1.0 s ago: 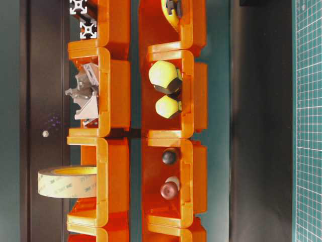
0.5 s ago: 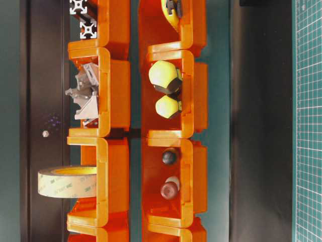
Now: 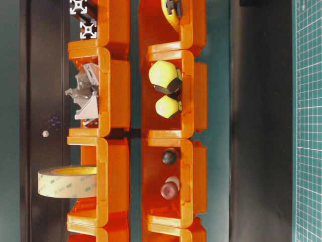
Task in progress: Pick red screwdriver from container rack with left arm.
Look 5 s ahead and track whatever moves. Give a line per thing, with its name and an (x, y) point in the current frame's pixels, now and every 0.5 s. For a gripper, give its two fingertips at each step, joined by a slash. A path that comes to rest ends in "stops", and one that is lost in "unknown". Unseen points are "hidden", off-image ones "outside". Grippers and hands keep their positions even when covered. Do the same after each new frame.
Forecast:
red screwdriver: (171, 188) (171, 188) (171, 188) (171, 188) (171, 188) (171, 188) (171, 188) (169, 186) (153, 182) (93, 193) (33, 204)
black gripper: outside (85, 225)/(90, 229) (125, 218)/(130, 222) (143, 207)/(149, 210) (144, 193)/(153, 196) (145, 181)/(163, 186) (151, 180)/(192, 192) (157, 180)/(192, 190) (157, 176)/(175, 180) outside outside

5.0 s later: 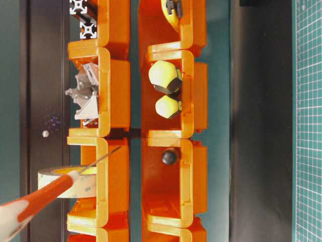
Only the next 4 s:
red screwdriver: (33, 204) (131, 182) (229, 159) (284, 139) (310, 120) (320, 112) stops
black gripper: outside outside (251, 151)/(278, 169) (261, 154)/(291, 186) (278, 160)/(313, 215) (226, 181)/(248, 218) (150, 205)/(153, 208) outside outside

